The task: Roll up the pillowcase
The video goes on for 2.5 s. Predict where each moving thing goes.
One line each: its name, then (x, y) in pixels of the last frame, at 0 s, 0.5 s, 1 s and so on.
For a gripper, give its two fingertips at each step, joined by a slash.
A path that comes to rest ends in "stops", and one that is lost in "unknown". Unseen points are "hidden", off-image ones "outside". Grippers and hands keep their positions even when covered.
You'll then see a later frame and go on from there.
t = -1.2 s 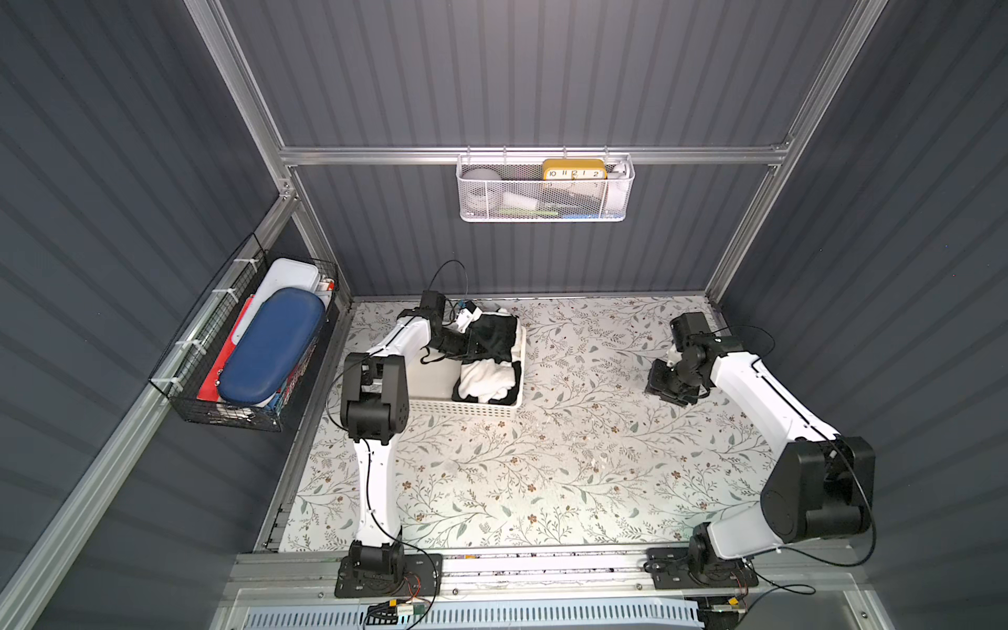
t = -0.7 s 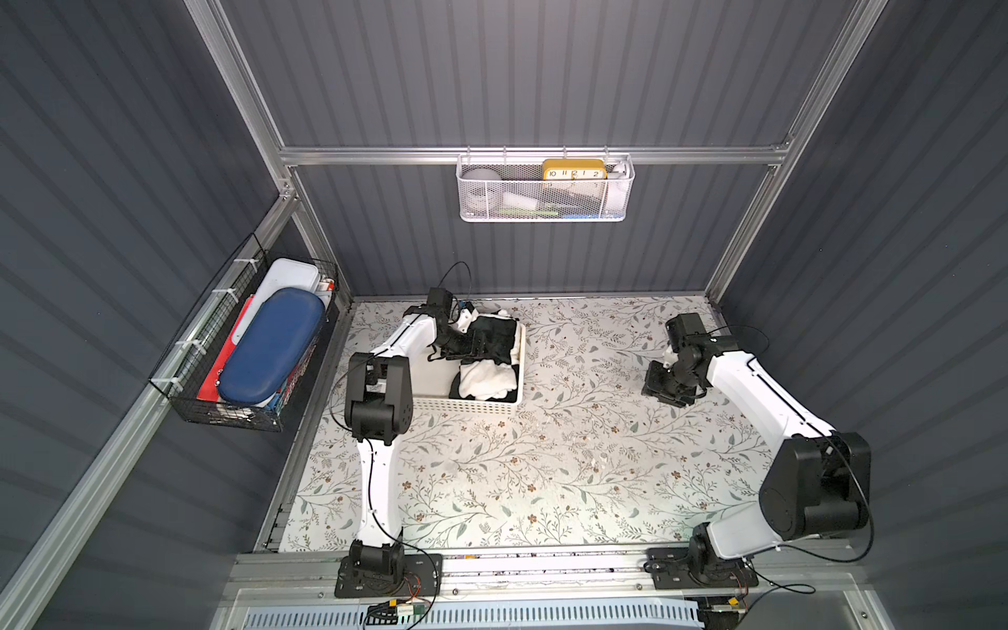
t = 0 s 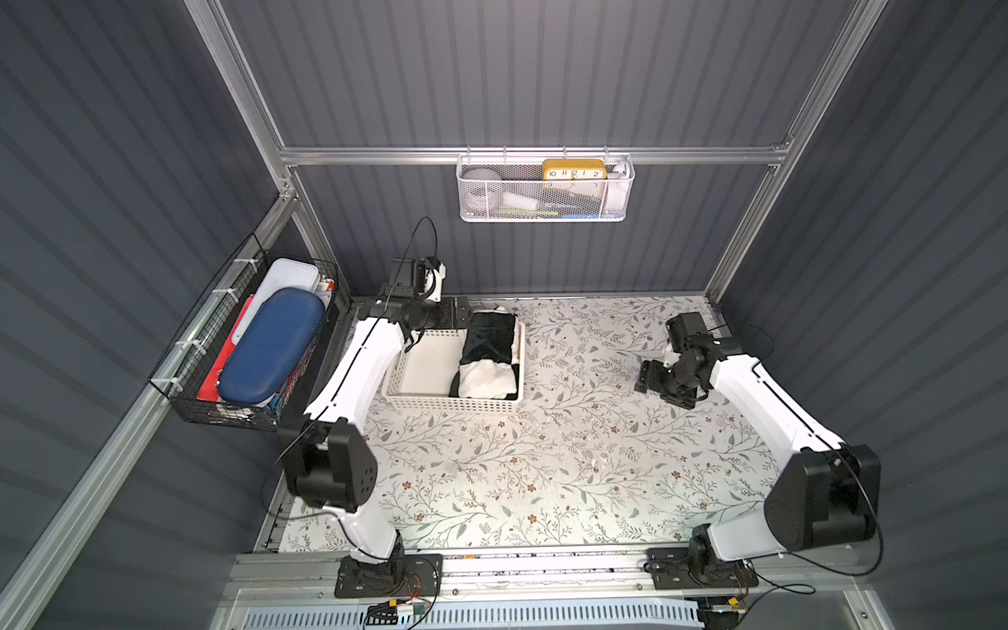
robot's left gripper: (432, 313)/(468, 313) (405, 349)/(444, 351) (388, 364)/(427, 362) stops
robot's right gripper: (635, 388)/(666, 398) (649, 352)/(687, 365) (655, 374)/(696, 381) (650, 381)/(687, 387) (660, 374)/(696, 379) (642, 374)/(677, 375)

